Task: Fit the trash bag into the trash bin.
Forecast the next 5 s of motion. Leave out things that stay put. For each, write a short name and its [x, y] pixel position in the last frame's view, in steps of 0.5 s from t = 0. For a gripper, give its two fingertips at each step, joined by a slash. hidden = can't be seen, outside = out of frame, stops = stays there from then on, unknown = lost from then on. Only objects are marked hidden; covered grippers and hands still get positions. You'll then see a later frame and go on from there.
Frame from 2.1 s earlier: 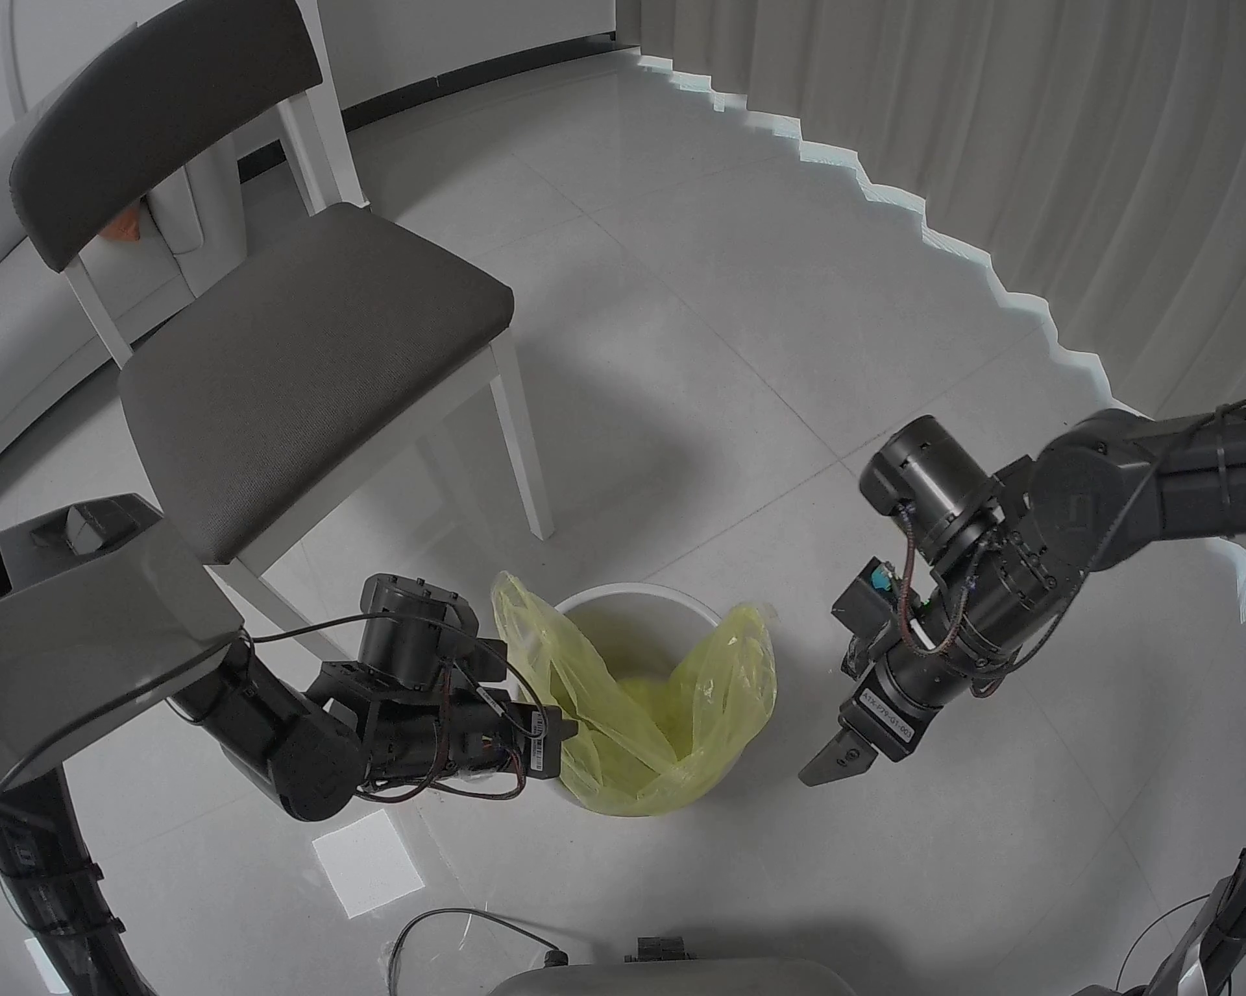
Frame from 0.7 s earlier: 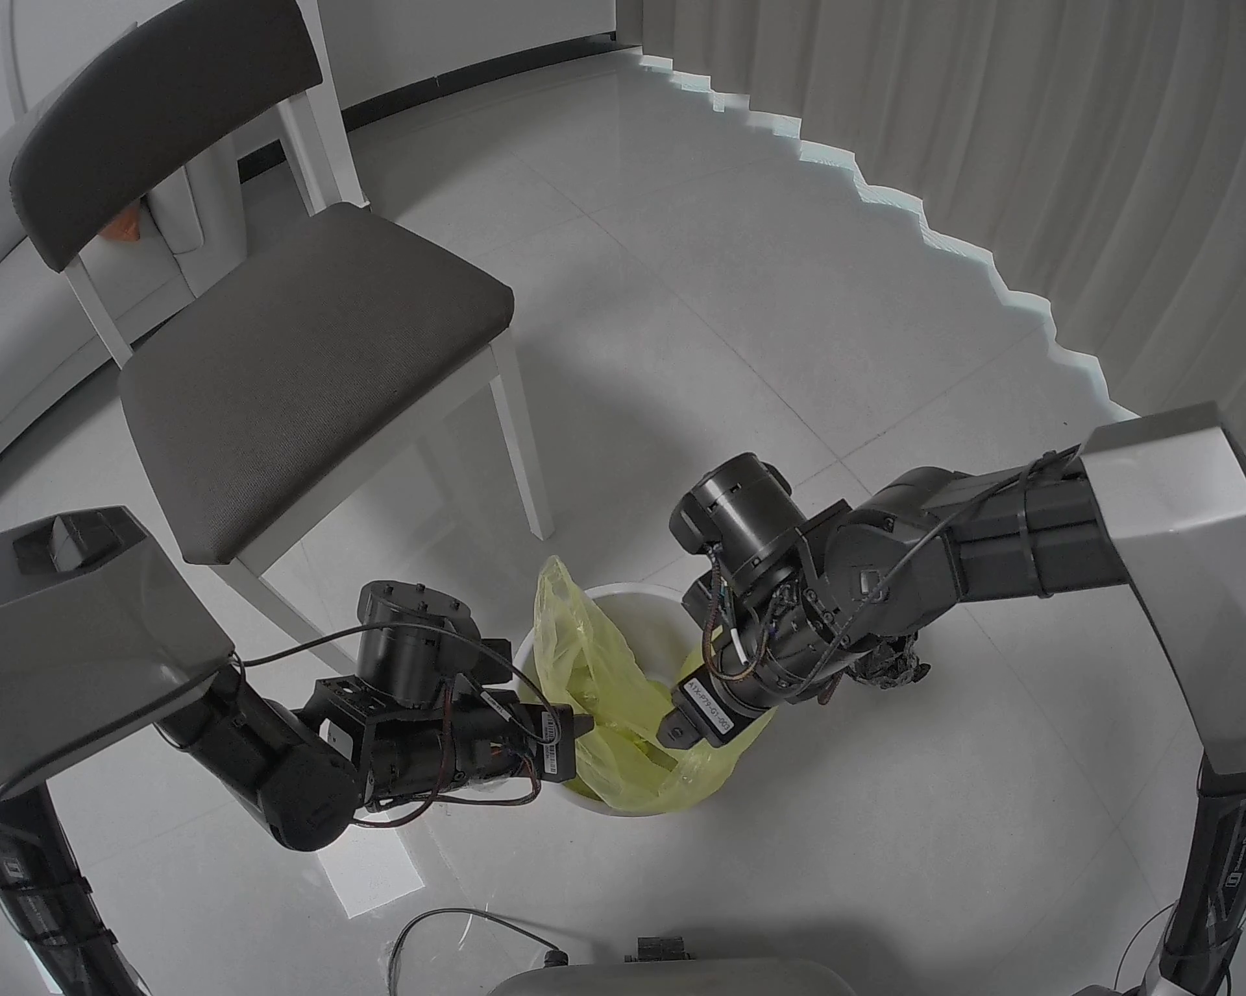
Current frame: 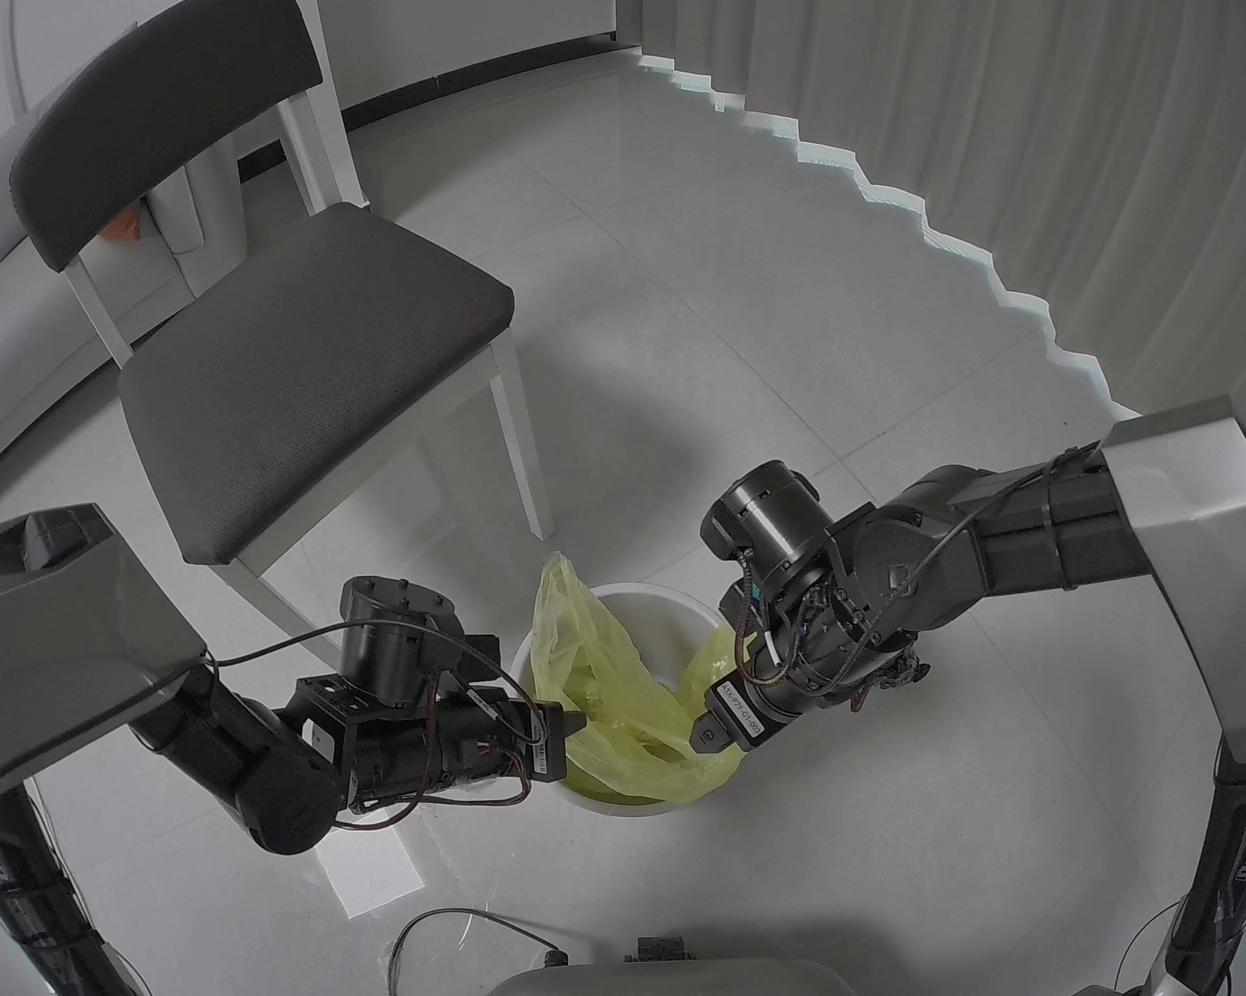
yellow plastic trash bag: [635, 702] [637, 703] [640, 702] [641, 700] [636, 707] [633, 715] [632, 725] [631, 732] stops
robot's left gripper: [579, 722]/[584, 723] [576, 724]/[581, 725] [577, 723]/[582, 723] [570, 723]/[574, 724] [543, 734]/[548, 735] [529, 756]/[533, 756] [517, 773]/[521, 774] [510, 777]/[514, 778] [520, 782]/[524, 784] stops
robot's right gripper: [705, 727]/[796, 669] [719, 745]/[813, 688] [752, 711]/[781, 693] [784, 722]/[788, 719] [749, 725]/[754, 723] [758, 772]/[763, 770] [757, 786]/[761, 783] [758, 792]/[762, 789] [751, 795]/[755, 793] [736, 796]/[740, 793] [735, 795]/[739, 792]

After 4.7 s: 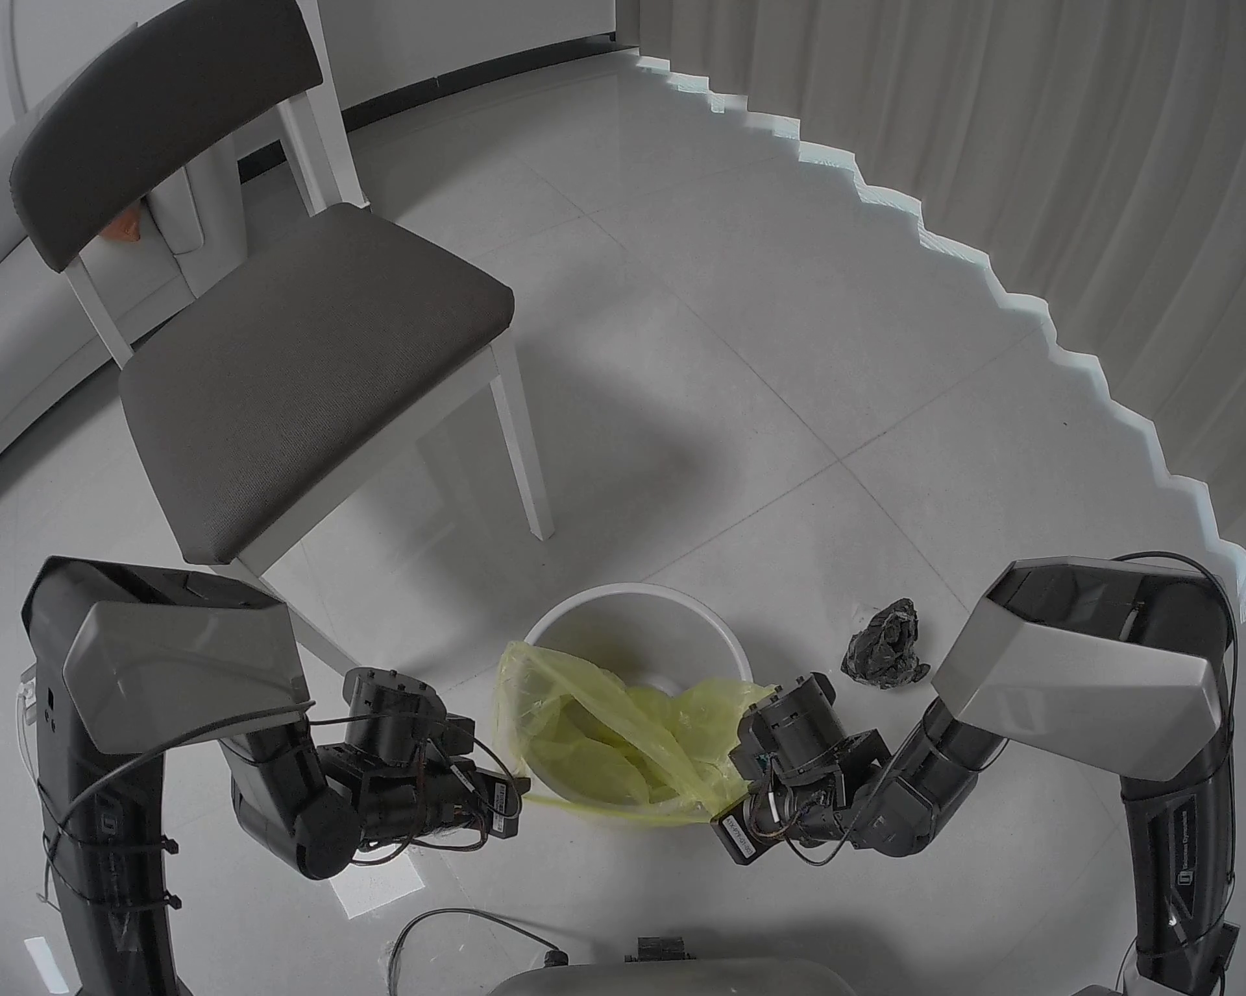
robot's left gripper: [524, 784]/[528, 785] [519, 776]/[523, 778] [516, 775]/[520, 776] [516, 770]/[520, 771] [519, 765]/[523, 766] [508, 770]/[524, 775] [473, 758]/[557, 780] [460, 779]/[545, 802] [461, 750]/[549, 776] [442, 773]/[530, 800] [456, 769]/[541, 801]
robot's right gripper: [736, 799]/[740, 796] [735, 792]/[738, 790] [735, 787]/[739, 785] [739, 779]/[742, 777] [733, 788]/[760, 772] [707, 798]/[783, 751] [716, 792]/[794, 744] [725, 797]/[805, 746] [738, 780]/[822, 726] [753, 780]/[837, 716] [754, 771]/[838, 705]

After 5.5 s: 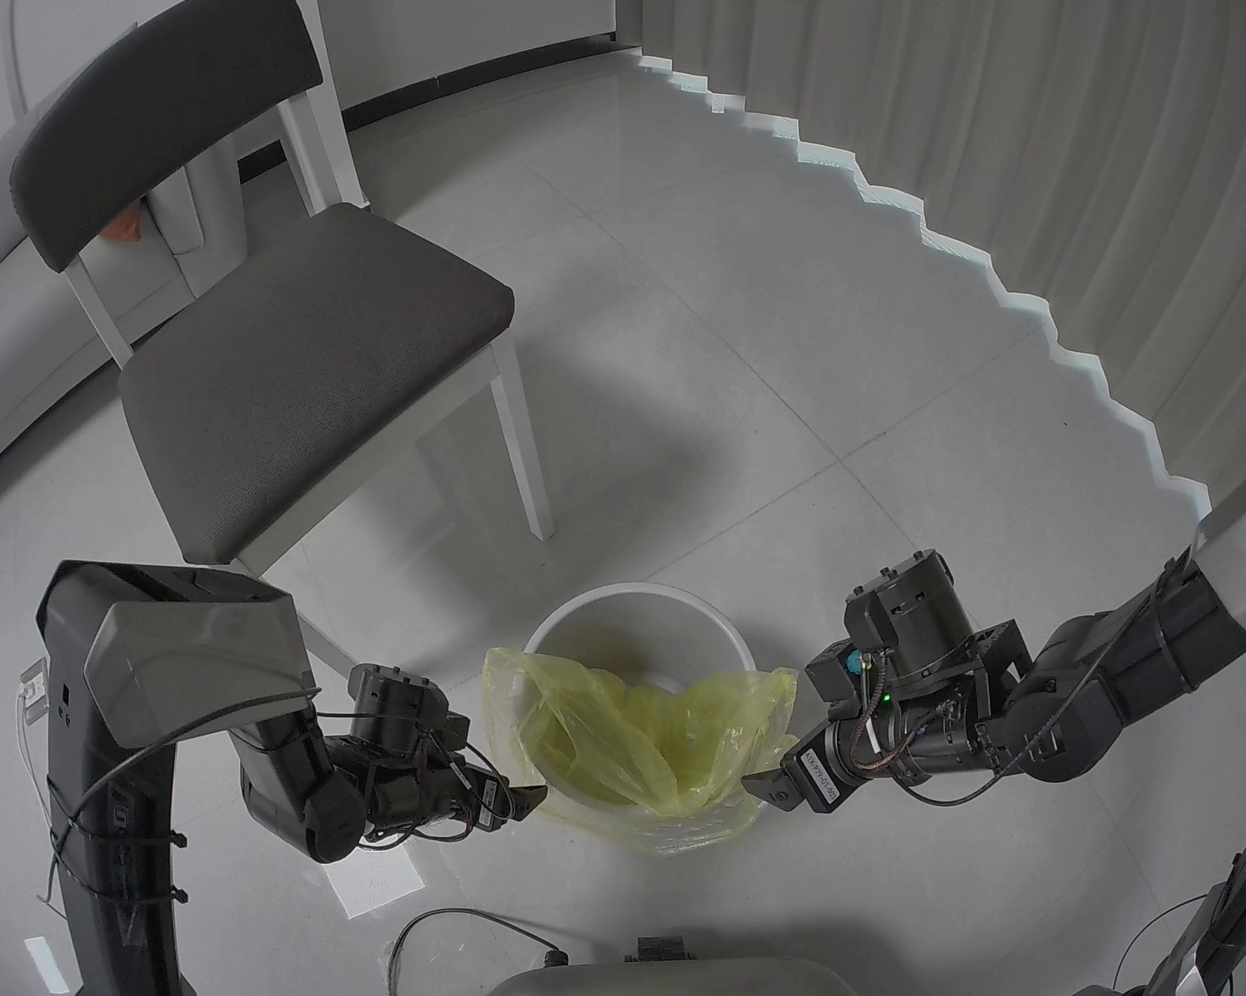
robot's left gripper: [462, 761]/[544, 794] [449, 768]/[532, 801] [433, 765]/[520, 799] [427, 726]/[516, 764] [404, 689]/[488, 744] [388, 675]/[475, 732] [388, 663]/[476, 721] [396, 659]/[483, 719] [403, 657]/[491, 718] [408, 652]/[496, 713] [423, 627]/[497, 708]
robot's right gripper: [753, 765]/[838, 700] [747, 768]/[833, 703] [745, 766]/[830, 701] [739, 778]/[814, 696] [696, 782]/[758, 682] [632, 781]/[693, 683] [596, 800]/[650, 704] [626, 798]/[674, 706] [645, 797]/[691, 708] [673, 756]/[676, 750] [673, 745]/[675, 740]

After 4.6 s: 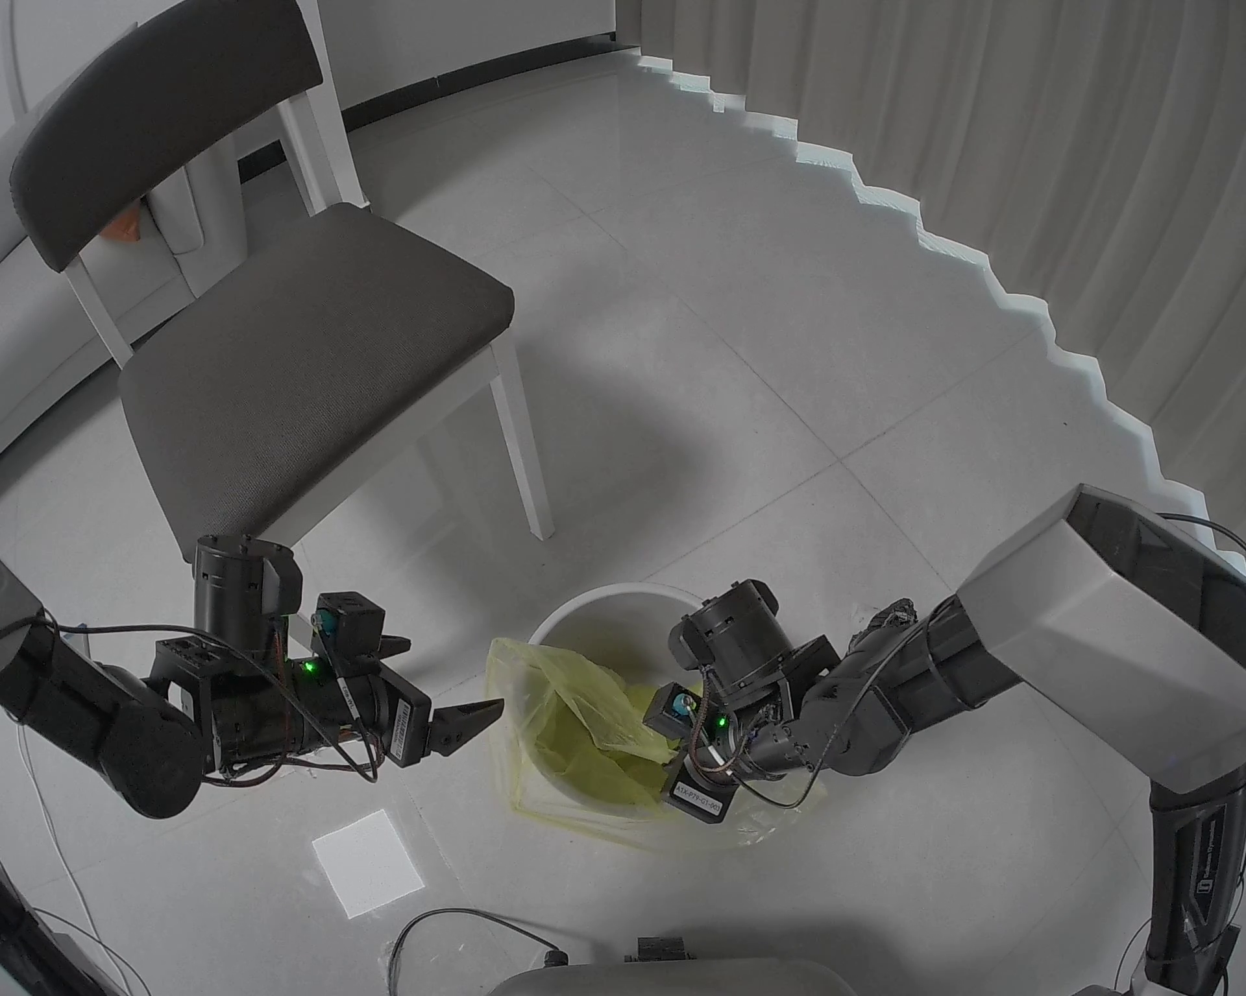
yellow plastic trash bag: [635, 747] [631, 753] [629, 757] [630, 755] [636, 746] [642, 733] [646, 727] [648, 714] [654, 703] stops
robot's left gripper: [409, 650]/[497, 712] [428, 614]/[500, 696] [475, 627]/[540, 709] [496, 656]/[546, 718] [528, 681]/[531, 685] [526, 645]/[530, 648] [507, 641]/[511, 644] [510, 626]/[514, 629] [516, 610]/[520, 612] [502, 599]/[506, 601] [507, 595]/[511, 597]
robot's right gripper: [673, 752]/[675, 748] [675, 747]/[678, 742] [684, 743]/[686, 738] [694, 730]/[697, 726] [705, 718]/[707, 714] [720, 673]/[722, 669] [723, 624]/[726, 620] [747, 591]/[749, 588] [743, 579]/[746, 576] stops

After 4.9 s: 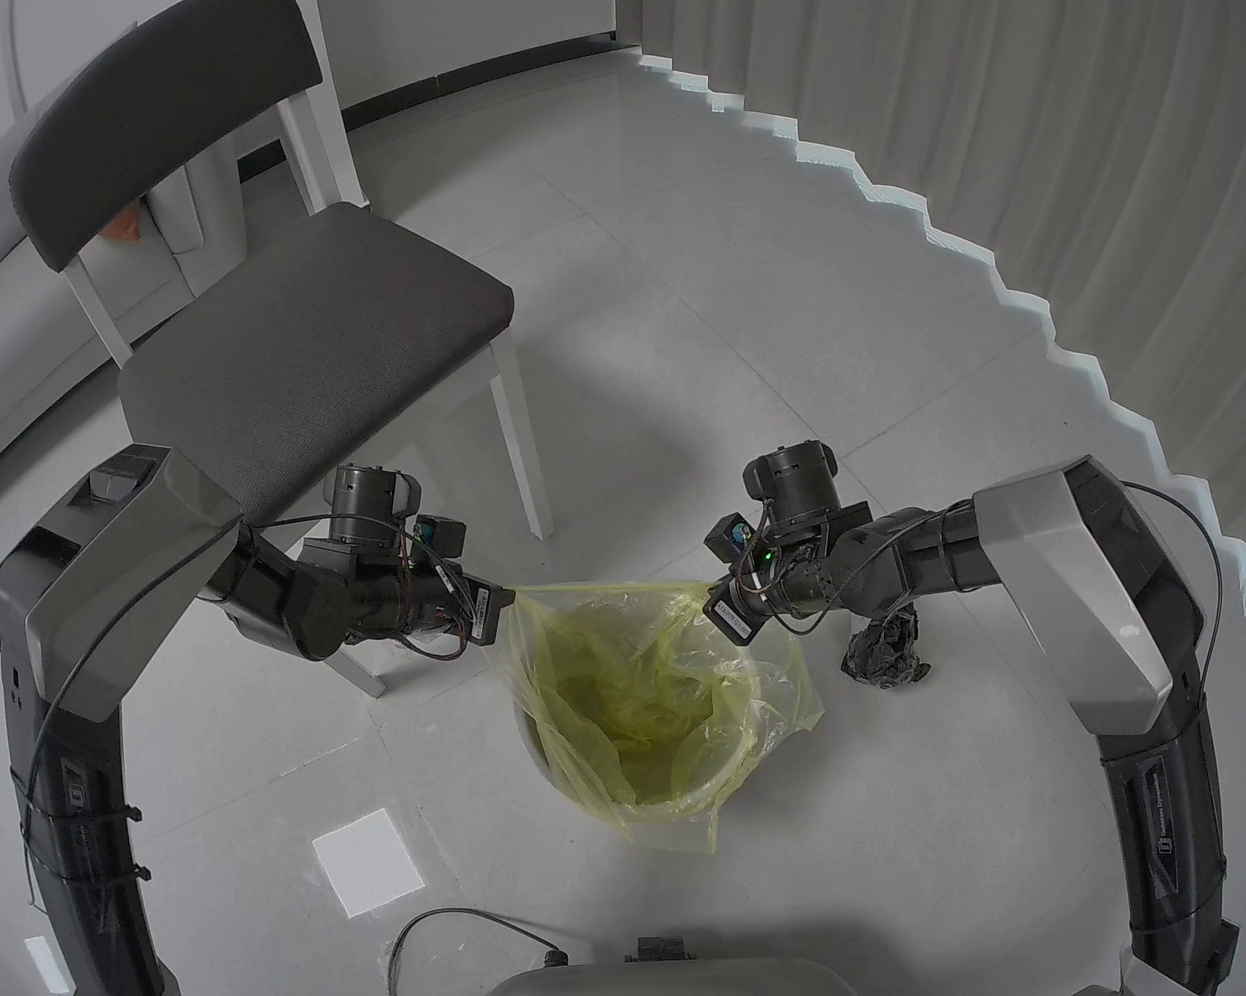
robot's left gripper: [505, 594]/[509, 596] [510, 602]/[513, 603] [506, 614]/[510, 615] [498, 574]/[502, 575] [498, 572]/[502, 573] [494, 592]/[498, 593] [493, 606]/[497, 606] [492, 609]/[496, 610] [490, 616]/[494, 617] [496, 624]/[500, 625] [501, 634]/[505, 635]
robot's right gripper: [734, 579]/[737, 575] [741, 589]/[744, 586] [737, 603]/[740, 600] [739, 561]/[742, 558] [737, 553]/[740, 550] [732, 580]/[735, 577] [729, 592]/[732, 589] [748, 584]/[751, 581] [746, 596]/[781, 572] [738, 597]/[803, 551] [757, 535]/[822, 485]

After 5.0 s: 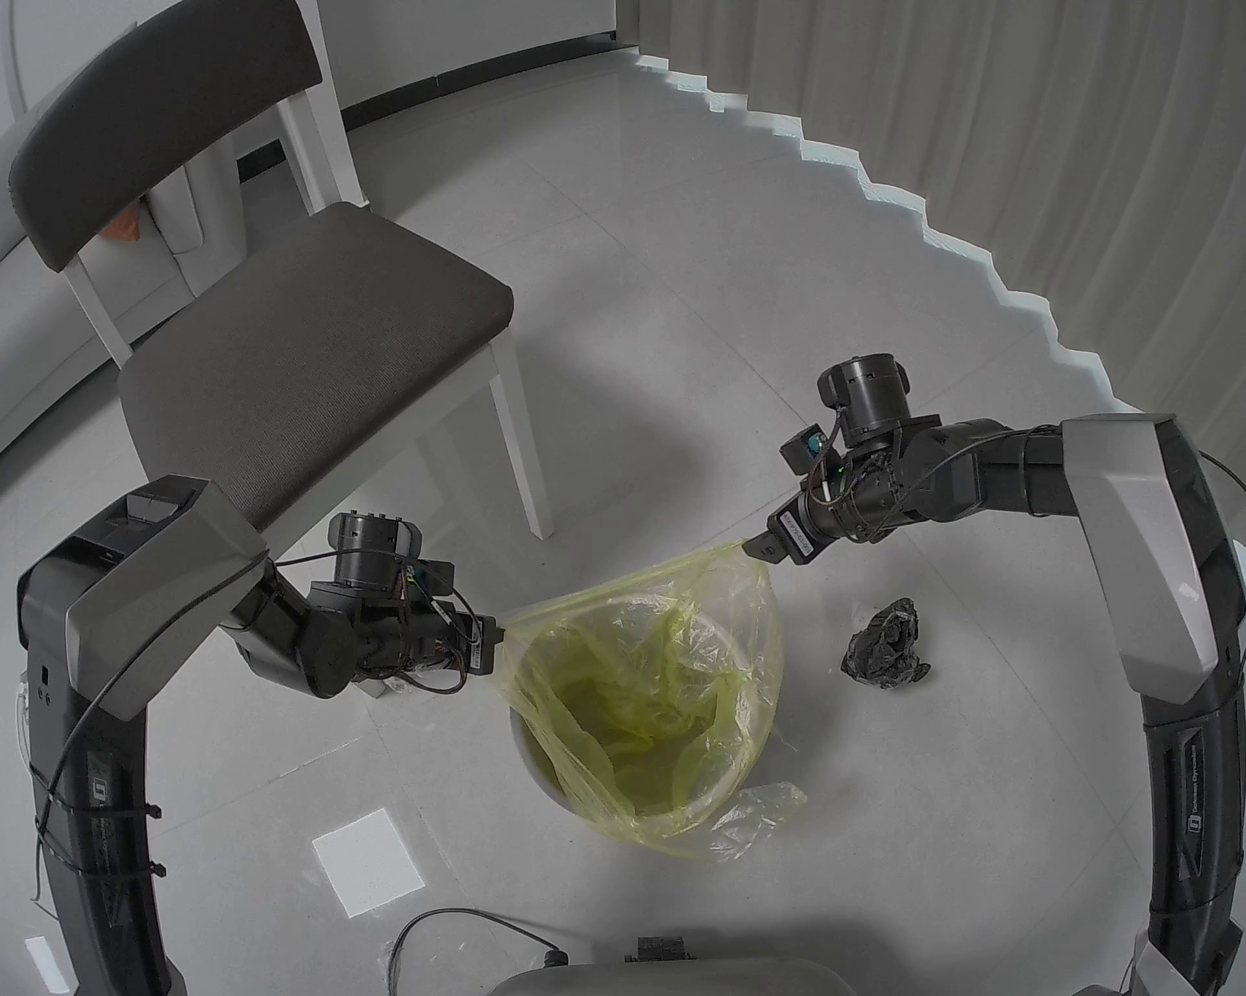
robot's left gripper: [501, 634]/[505, 635] [467, 627]/[541, 642] [455, 618]/[529, 631] [455, 622]/[528, 633] [461, 627]/[533, 638] [464, 639]/[536, 650] [458, 636]/[531, 640] [463, 642]/[535, 631] [453, 651]/[526, 636] [440, 644]/[514, 626] [428, 644]/[503, 626]
robot's right gripper: [757, 535]/[822, 485] [766, 579]/[827, 526] [752, 581]/[813, 530] [745, 606]/[804, 555] [742, 634]/[800, 585] [736, 645]/[793, 596] [744, 612]/[809, 583] [772, 591]/[835, 571] [773, 554]/[835, 527] [774, 579]/[836, 554] [776, 579]/[837, 552]

